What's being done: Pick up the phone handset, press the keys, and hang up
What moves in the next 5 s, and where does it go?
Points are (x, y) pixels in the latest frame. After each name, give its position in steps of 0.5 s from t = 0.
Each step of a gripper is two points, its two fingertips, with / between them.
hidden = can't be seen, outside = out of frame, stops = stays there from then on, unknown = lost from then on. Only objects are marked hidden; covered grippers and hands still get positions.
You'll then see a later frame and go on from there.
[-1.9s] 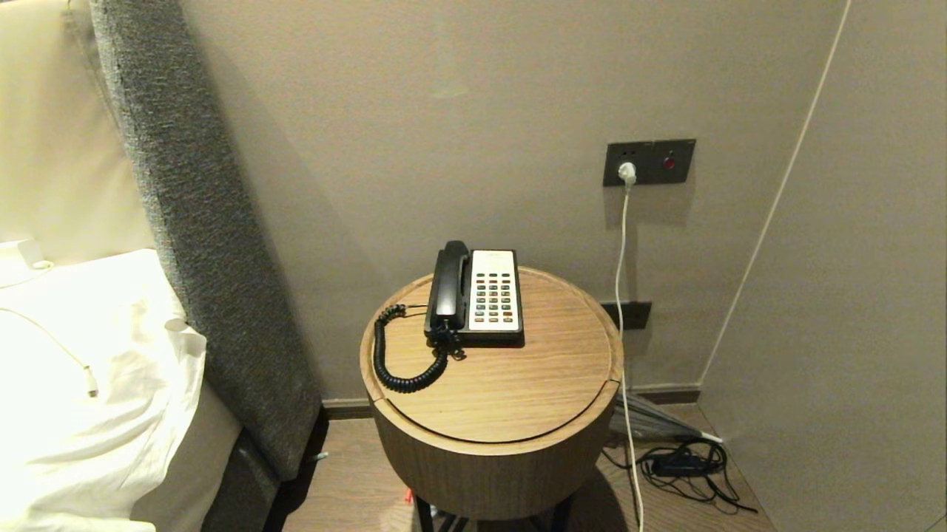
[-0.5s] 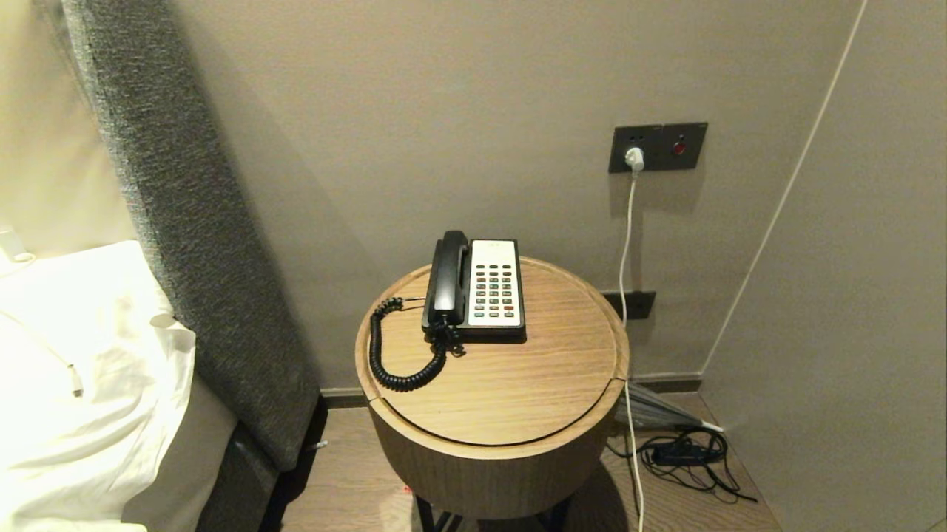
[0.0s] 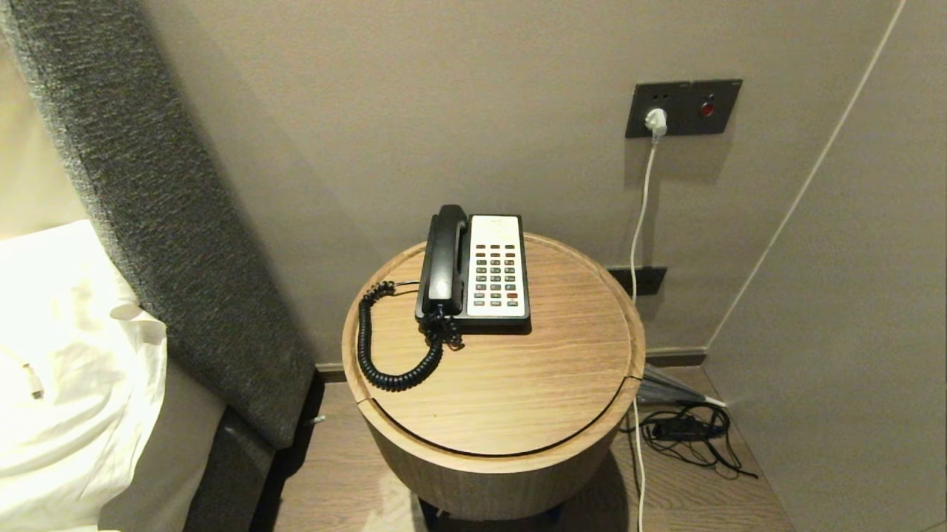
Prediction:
black phone handset: (444, 259) (440, 242) (434, 227) (429, 215) stops
phone base with white keypad: (473, 273) (473, 258) (472, 243) (472, 231) stops
left gripper: outside outside outside outside outside outside outside (289, 136)/(272, 145) (396, 160)/(374, 166) (430, 173)/(393, 177) (450, 181)/(392, 182)

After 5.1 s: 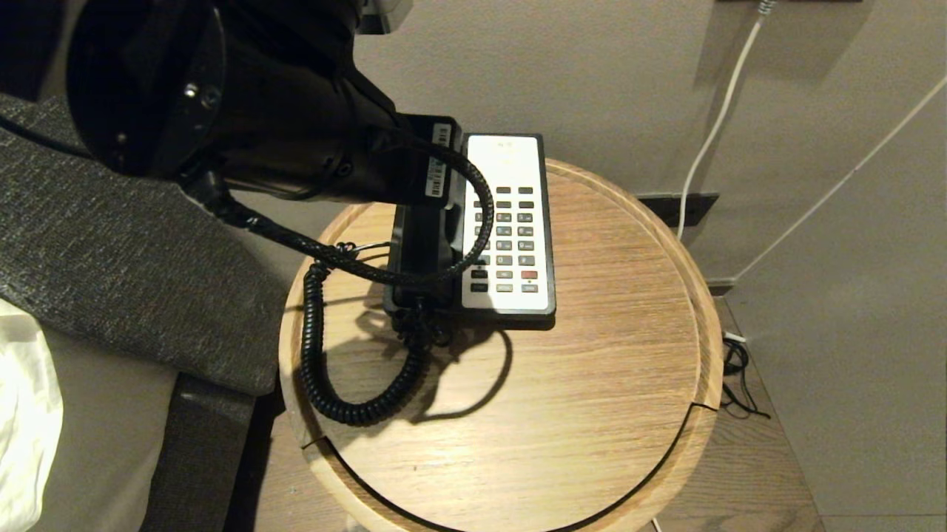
black phone handset: (428, 213) (428, 213) (428, 213) (428, 213) (419, 209) (388, 197) (357, 184) (219, 185) (12, 163) hidden hidden
left gripper: (453, 182)/(392, 183) (456, 195)/(393, 193) (457, 205)/(394, 201) (454, 210)/(398, 205) (438, 205)/(401, 203) (405, 186)/(368, 187) (371, 167)/(336, 171) (265, 143)/(232, 166) (43, 134)/(34, 180) outside outside

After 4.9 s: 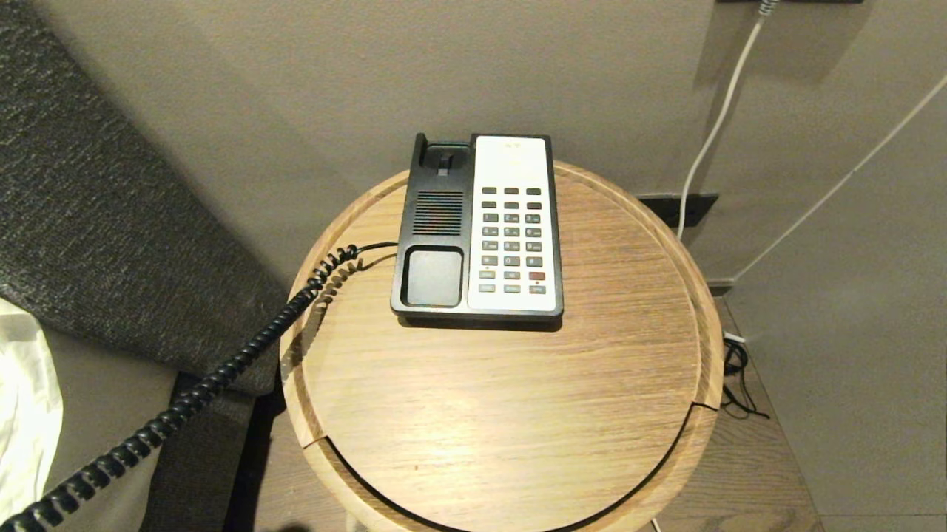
right gripper: outside outside outside (742, 149)/(747, 159) (617, 202)/(622, 211) (540, 231)/(545, 238) (526, 235)/(530, 241) (529, 238)/(533, 244) (538, 235)/(543, 242) (539, 240)/(543, 247) (529, 253)/(534, 260)

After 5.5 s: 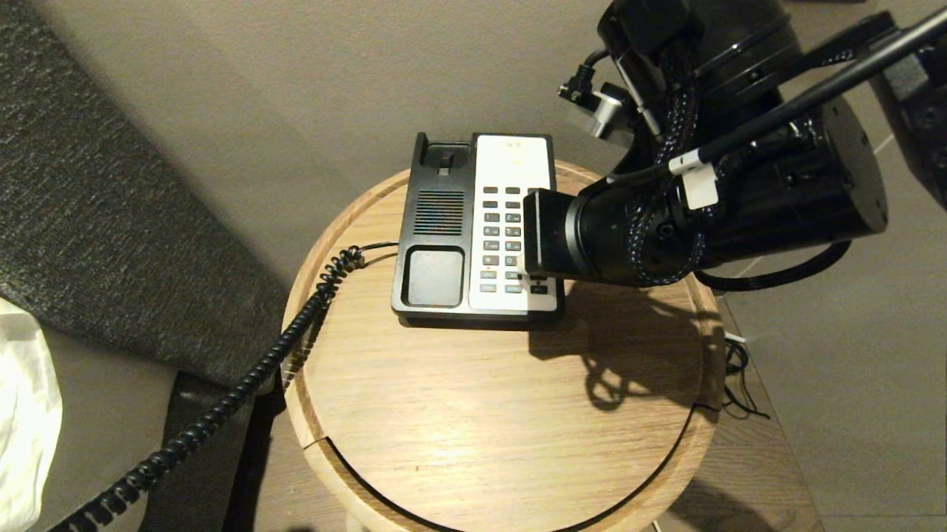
right gripper: (521, 266)/(525, 272) (515, 263)/(520, 269) (502, 254)/(506, 260) (506, 258)/(510, 264) (507, 259)/(512, 265) (502, 264)/(506, 270) (516, 265)/(520, 272) (531, 266)/(536, 273) (535, 281)/(540, 289) stops

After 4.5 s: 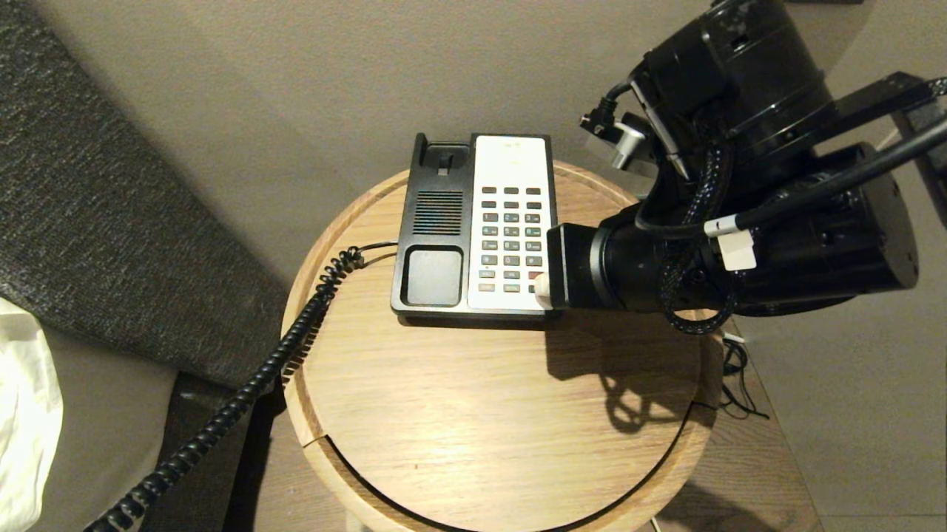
black phone handset: hidden hidden hidden hidden (3, 199) (86, 176) (367, 192) (382, 221) (404, 200) (408, 208) (415, 209)
left gripper: outside outside outside outside outside (192, 96)/(163, 129) (419, 172)/(369, 176) (417, 217)/(370, 212) (431, 205)/(388, 197) (433, 211)/(393, 204) (439, 212)/(401, 204)
right gripper: (534, 287)/(539, 294) (533, 285)/(537, 293) (537, 254)/(541, 262) (604, 211)/(607, 220) (889, 185)/(895, 195) outside outside outside outside outside outside

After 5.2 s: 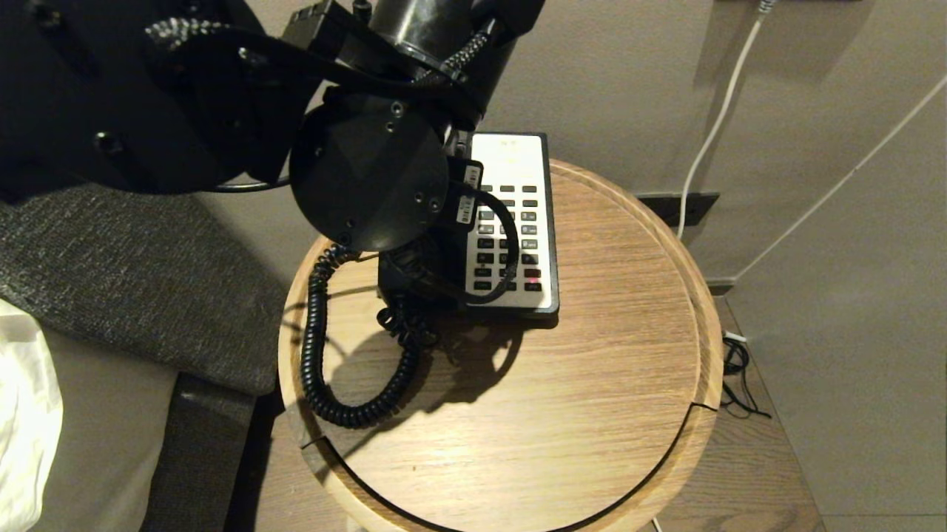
left gripper: (444, 210)/(405, 202) (447, 210)/(408, 202) (450, 215)/(412, 207) (451, 218)/(413, 211) (457, 214)/(408, 205) (463, 208)/(403, 199) (438, 183)/(373, 180) (288, 178)/(231, 197) (73, 208)/(0, 253) outside outside
right gripper: outside outside outside outside outside outside outside outside outside (823, 218)/(829, 228) (589, 233)/(593, 244)

